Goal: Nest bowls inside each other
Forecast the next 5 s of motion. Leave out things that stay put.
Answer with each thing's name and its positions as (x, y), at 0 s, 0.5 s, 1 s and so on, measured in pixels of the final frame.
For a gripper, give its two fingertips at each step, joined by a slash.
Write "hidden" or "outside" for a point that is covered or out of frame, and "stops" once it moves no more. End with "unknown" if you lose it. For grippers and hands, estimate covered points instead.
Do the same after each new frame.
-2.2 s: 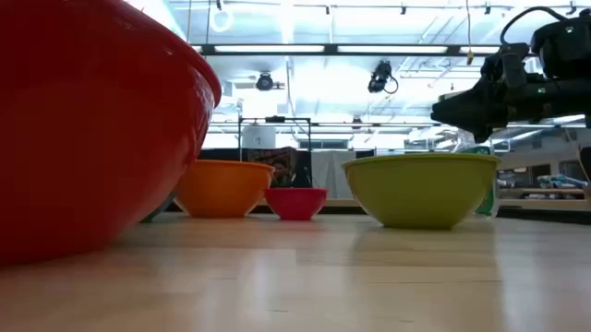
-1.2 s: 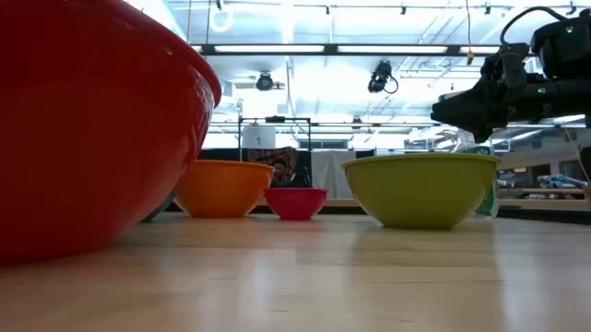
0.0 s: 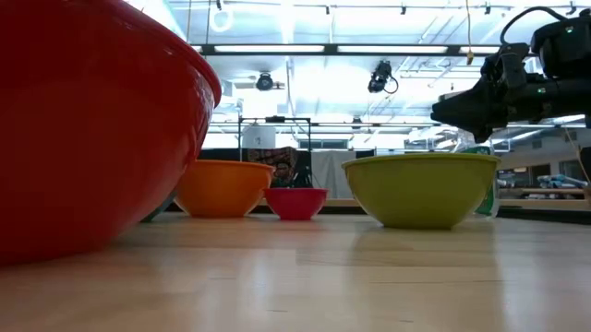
robot's left gripper: (163, 144)/(167, 145) (163, 144)/(167, 145) (163, 144)/(167, 145) (163, 144)/(167, 144) (163, 144)/(167, 144) (163, 144)/(167, 145) (164, 141)/(166, 146) (169, 107)/(174, 100) (165, 73)/(164, 52) (161, 79)/(160, 59) (152, 48)/(149, 27)
robot's right gripper: (432, 109)/(430, 117) (432, 109)/(430, 117) (432, 109)/(430, 117) (432, 109)/(430, 117) (432, 109)/(430, 117) (432, 109)/(430, 117) (430, 99)/(431, 107) (455, 26)/(453, 38) outside/(473, 10) (464, 36)/(460, 50) (462, 29)/(459, 44)

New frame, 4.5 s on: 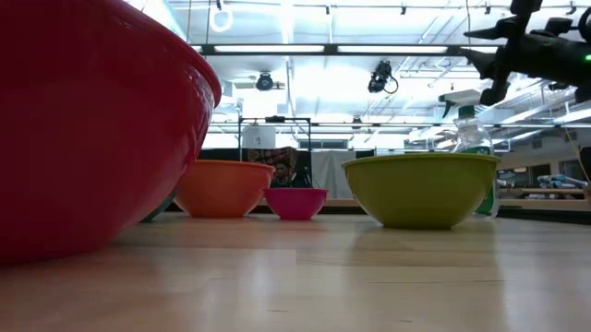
orange bowl: (221, 188) (221, 188) (221, 188) (221, 188) (221, 188) (223, 188) (227, 187) (227, 164) (203, 94) (139, 40) (92, 41)
small pink bowl: (295, 203) (295, 203) (295, 203) (295, 203) (295, 203) (304, 203) (316, 203) (322, 203) stops
robot's left gripper: (161, 79)/(160, 59) (152, 48)/(149, 27) (158, 55)/(166, 39) (145, 62)/(156, 49) (146, 62)/(156, 49) (146, 62)/(156, 49) (146, 62)/(156, 49) (148, 60)/(156, 44) (139, 59)/(143, 39) (140, 31)/(136, 6) (151, 33)/(149, 10)
robot's right gripper: (464, 36)/(460, 50) (462, 29)/(459, 44) (365, 47)/(369, 57) (294, 110)/(302, 116) (262, 150)/(282, 161) (264, 175)/(277, 179) (274, 180)/(275, 181) (270, 165)/(272, 166) (241, 101)/(242, 102) (185, 43)/(188, 47) (134, 65)/(137, 69)

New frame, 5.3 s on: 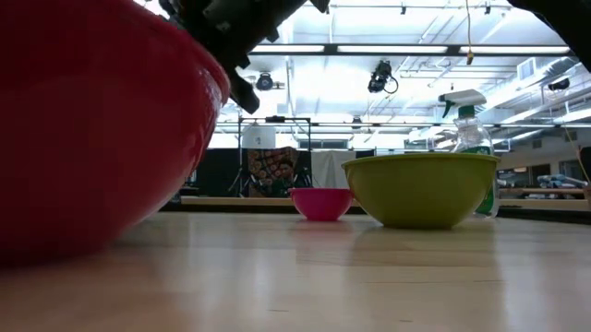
lime green bowl: (421, 189) (421, 189) (421, 189) (421, 189) (421, 189) (422, 189) (426, 189) (421, 188) (357, 141) (280, 82) (182, 47)
robot's left gripper: (154, 36)/(152, 14) (154, 36)/(152, 15) (148, 44)/(147, 22) (150, 52)/(151, 33) (159, 55)/(162, 36) (168, 70)/(173, 54) (170, 67)/(176, 49) (174, 62)/(180, 44) (174, 62)/(180, 44) (177, 59)/(182, 41) (169, 33)/(172, 12)
robot's right gripper: (144, 97)/(149, 102) (140, 86)/(157, 105) (245, 81)/(259, 93) (327, 100)/(340, 112) (427, 144)/(443, 147) (441, 168)/(455, 170) (451, 194)/(460, 195) (450, 190)/(452, 190) (416, 148)/(418, 149) (330, 102)/(331, 103) (229, 80)/(231, 82)

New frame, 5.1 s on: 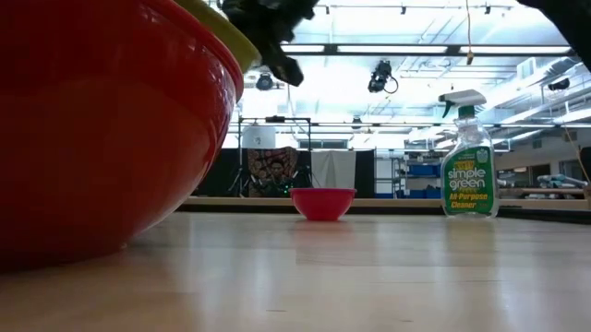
large red bowl: (111, 127) (111, 127) (112, 127) (126, 129) stops
robot's left gripper: (166, 31)/(169, 10) (166, 30)/(168, 9) (165, 27)/(167, 6) (164, 29)/(166, 8) (158, 40)/(161, 20) (148, 74)/(154, 58) (147, 123)/(153, 113) (137, 173)/(136, 173) (130, 198)/(126, 199) (121, 204)/(121, 204) (145, 159)/(145, 159)
robot's right gripper: (216, 73)/(217, 75) (123, 56)/(126, 60) (142, 90)/(146, 93) (151, 90)/(164, 104) (204, 48)/(213, 65) (290, 91)/(296, 100) (307, 120)/(317, 130) (303, 116)/(313, 127) (288, 102)/(298, 115) (282, 95)/(292, 109) (297, 98)/(307, 110)

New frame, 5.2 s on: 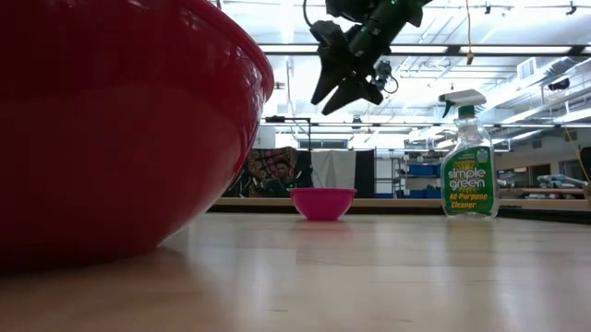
small pink bowl: (322, 203) (322, 203) (322, 203) (322, 203) (322, 203) (324, 203) (333, 204) (338, 195) (309, 123) (226, 41) hidden
robot's left gripper: (155, 120)/(155, 120) (145, 69)/(145, 69) (126, 133)/(125, 133) (167, 92)/(154, 76) (188, 78)/(191, 69) (181, 93)/(192, 79) (216, 51)/(225, 32) (213, 53)/(221, 35) (203, 63)/(212, 47) (196, 5)/outside outside
robot's right gripper: (313, 103)/(322, 114) (329, 117)/(338, 124) (326, 113)/(335, 121) (322, 109)/(331, 118) (346, 142)/(355, 150) (341, 197)/(350, 201) (346, 211)/(351, 212) (345, 197)/(346, 197) (315, 136)/(316, 137) (255, 65)/(256, 67) (246, 27)/(248, 29)

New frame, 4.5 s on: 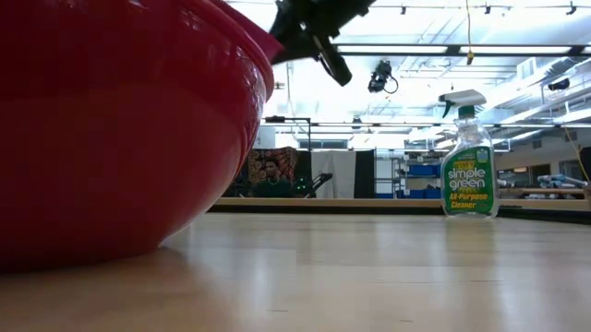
robot's left gripper: (196, 5)/outside outside outside (143, 2)/outside (146, 24)/outside (143, 51)/(139, 28) (136, 64)/(132, 44) (135, 66)/(131, 45) (134, 65)/(130, 45) (140, 38)/(132, 15) (131, 54)/(127, 33)
robot's right gripper: (255, 65)/(256, 67) (246, 27)/(248, 29) outside (146, 2)/(148, 7) (168, 98)/(171, 100) (190, 134)/(195, 137) (171, 119)/(197, 138) (160, 93)/(187, 119) (211, 81)/(233, 99) (254, 72)/(268, 82) (290, 114)/(299, 118)

